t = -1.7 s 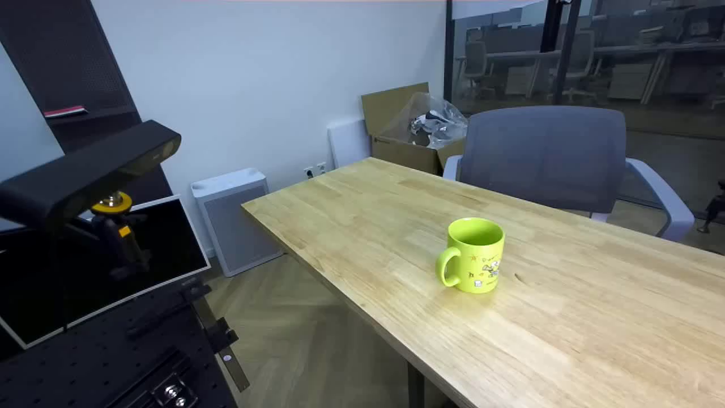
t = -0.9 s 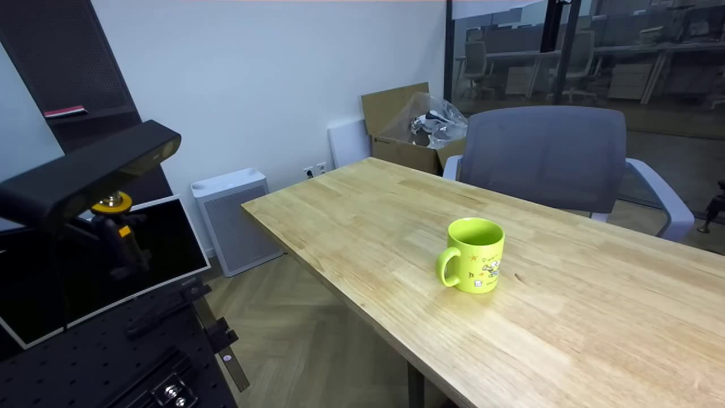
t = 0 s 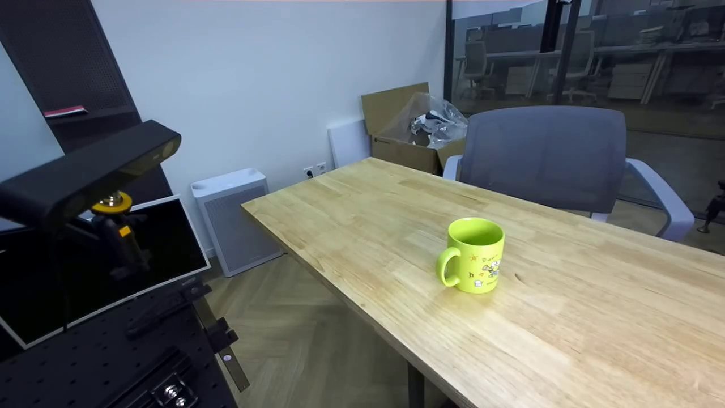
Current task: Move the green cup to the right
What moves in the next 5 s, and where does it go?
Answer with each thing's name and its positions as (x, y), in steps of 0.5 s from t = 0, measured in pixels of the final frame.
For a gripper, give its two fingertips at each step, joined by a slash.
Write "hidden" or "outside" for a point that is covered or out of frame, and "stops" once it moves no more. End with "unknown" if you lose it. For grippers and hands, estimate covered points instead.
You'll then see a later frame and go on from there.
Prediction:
black two-finger gripper: outside outside (507, 21)/(590, 11) (549, 51)/(662, 37) (551, 59)/(666, 48) (550, 59)/(666, 48) (548, 64)/(658, 56) (538, 87)/(624, 94) (511, 124)/(583, 141) (498, 153)/(562, 175) (489, 180)/(549, 203)

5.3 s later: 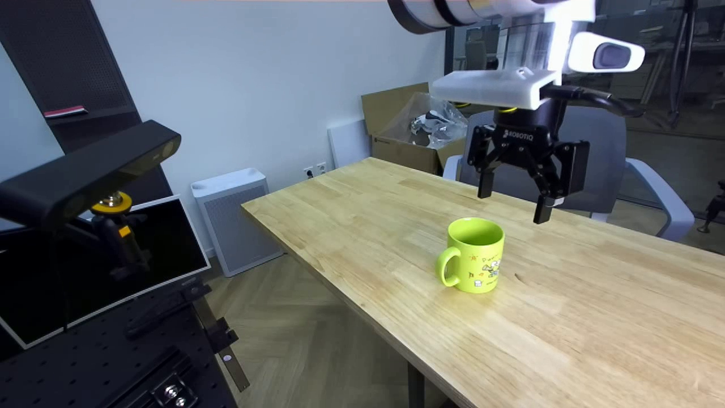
green cup: (472, 255) (472, 255) (472, 255) (474, 255) (485, 259) (500, 262) (511, 262) (522, 261) (529, 251) (538, 243) (556, 238)
black two-finger gripper: (484, 197)/(540, 222) (482, 220)/(537, 248) (481, 239)/(533, 269) (487, 252)/(528, 278) (506, 261)/(523, 272) (523, 260)/(530, 263) (530, 250)/(536, 254) (536, 240)/(543, 244) (542, 227)/(549, 230) (550, 218)/(557, 222) (570, 213)/(577, 216)

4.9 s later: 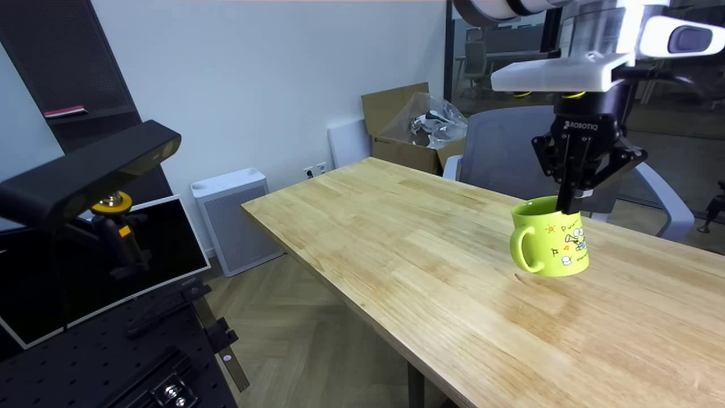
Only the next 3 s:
green cup: (549, 236) (600, 254) (662, 283) (686, 325) (693, 348) (698, 353) (711, 369)
black two-finger gripper: (563, 211)/(570, 214) (618, 226)/(627, 230) (687, 253)/(697, 257) (718, 291)/(720, 297) (723, 315)/(724, 321) (718, 312)/(724, 323) (691, 296)/(724, 329)

